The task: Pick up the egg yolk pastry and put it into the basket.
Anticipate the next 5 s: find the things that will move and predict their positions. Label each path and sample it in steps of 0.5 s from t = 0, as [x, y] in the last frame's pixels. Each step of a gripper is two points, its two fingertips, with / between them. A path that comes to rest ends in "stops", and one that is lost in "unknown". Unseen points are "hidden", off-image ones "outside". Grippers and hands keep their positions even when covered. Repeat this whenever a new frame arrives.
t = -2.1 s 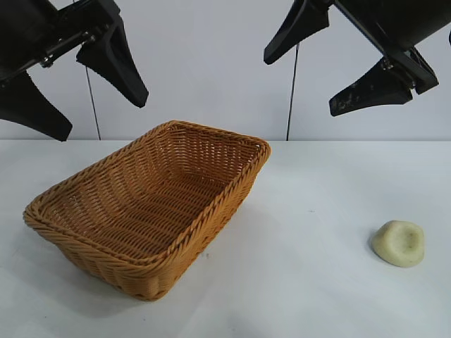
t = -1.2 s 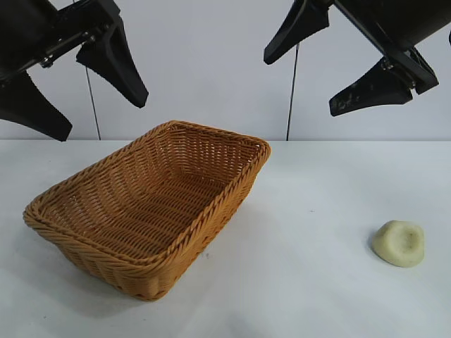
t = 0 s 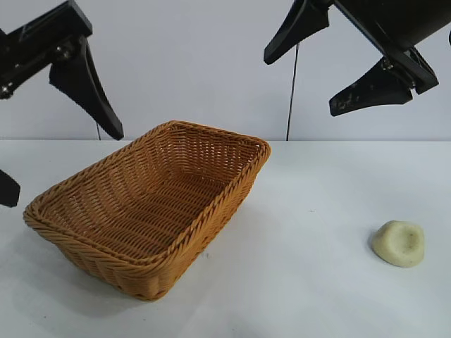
brown wicker basket: [148, 208] [148, 208] [148, 208] [148, 208] [167, 201] [187, 194] [205, 191] [206, 203] [207, 216] [207, 224] [207, 224]
left gripper: [14, 204]/[120, 138] [28, 233]/[120, 166] [41, 262]/[119, 195] [54, 290]/[119, 223] [64, 253]/[114, 210] [73, 214]/[109, 196] [79, 179]/[106, 182] [71, 172]/[116, 168] [62, 165]/[125, 154] [32, 129]/[102, 121] [0, 117]/[30, 110]

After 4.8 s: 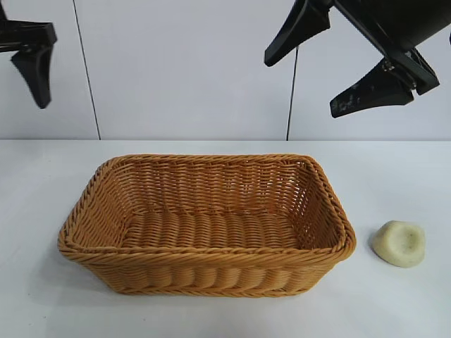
pale yellow egg yolk pastry: [399, 244] [399, 244] [399, 244] [399, 244] [399, 244] [399, 244] [399, 244] [399, 244] [400, 241] [404, 226] [408, 211]
left gripper: [0, 115]/[43, 108] [0, 123]/[4, 115] outside outside outside outside outside outside outside outside outside
right gripper: [267, 63]/[332, 113] [267, 63]/[332, 113] [267, 65]/[331, 115] [266, 66]/[331, 116] [266, 66]/[331, 116] [268, 71]/[335, 119] [330, 102]/[404, 130] [375, 157]/[450, 170] [381, 206]/[449, 215] [395, 210]/[440, 215] [409, 213]/[431, 215]

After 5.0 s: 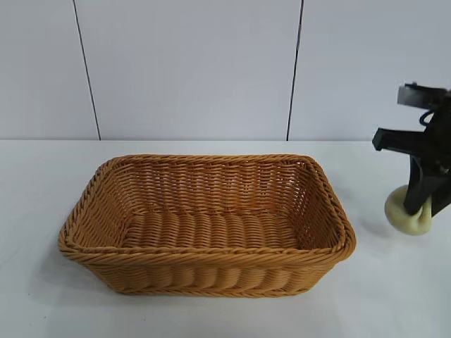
pale yellow egg yolk pastry: [409, 210] [422, 138] [358, 100] [219, 183] [214, 218] [214, 229] stops
right gripper: [410, 213]/[430, 215] [424, 140]/[446, 142] [359, 102]/[381, 102] [219, 188]/[239, 186] [187, 210]/[244, 209] [202, 156]/[275, 152] outside outside outside outside outside

